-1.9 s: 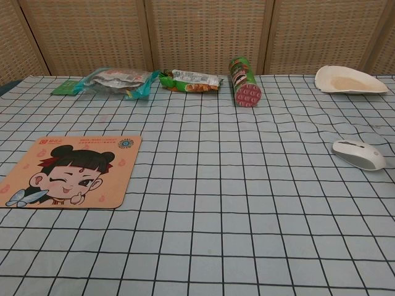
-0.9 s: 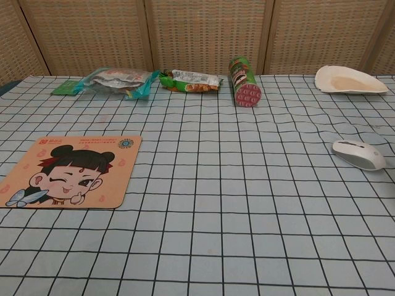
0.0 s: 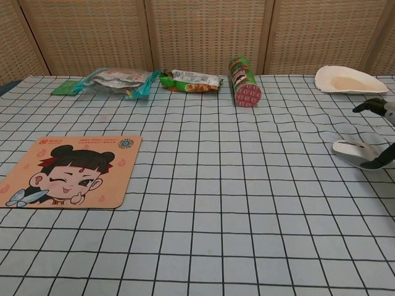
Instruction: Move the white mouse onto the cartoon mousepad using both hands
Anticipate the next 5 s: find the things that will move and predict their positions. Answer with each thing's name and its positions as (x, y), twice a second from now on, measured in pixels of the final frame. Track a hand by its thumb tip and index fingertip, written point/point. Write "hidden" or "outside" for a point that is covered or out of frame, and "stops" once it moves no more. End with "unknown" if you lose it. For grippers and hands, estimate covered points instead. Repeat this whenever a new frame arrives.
white computer mouse: (359, 155) (359, 155) (362, 151) (364, 148) (337, 137) (271, 145) (246, 168) (228, 184) (222, 193) (224, 201) (224, 203)
right robot hand: (361, 165)/(353, 111) (353, 162)/(349, 112) (358, 163)/(355, 131) (360, 162)/(356, 133) (335, 152)/(331, 123) (272, 162)/(266, 130) (247, 186)/(240, 152) (230, 203)/(222, 167) (230, 209)/(220, 169) (252, 203)/(236, 152) (324, 172)/(307, 114)

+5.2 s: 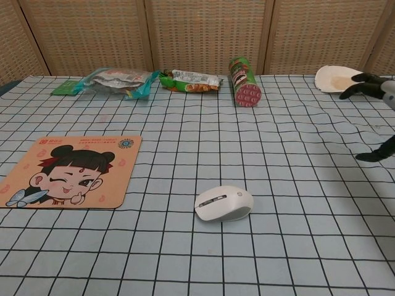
white computer mouse: (224, 203) (224, 203) (224, 203) (224, 203) (224, 203) (224, 203) (226, 198) (225, 190) stops
left robot hand: outside (4, 157)/(24, 66) (92, 171)/(119, 97) (173, 197)/(196, 129) (195, 212)/(216, 144) (207, 221)/(228, 154) (212, 219)/(232, 153) (203, 197)/(220, 139) (203, 188)/(222, 133) (209, 194)/(233, 147) (215, 205)/(233, 172)

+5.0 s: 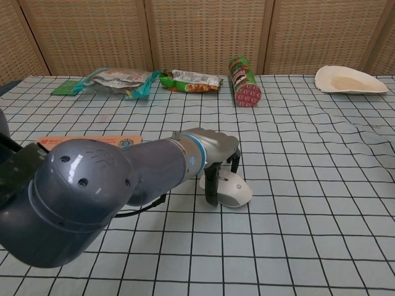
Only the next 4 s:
white computer mouse: (226, 188) (220, 173) (166, 141) (86, 147) (61, 159) (65, 173) (78, 177) (93, 175) (93, 175)
left robot hand: (215, 205)/(233, 172) (209, 186)/(228, 157) (151, 151)/(177, 130) (68, 154)/(102, 141) (43, 161)/(78, 152) (47, 172)/(83, 165) (59, 175)/(99, 170) (72, 171)/(123, 165) (65, 148)/(120, 128)

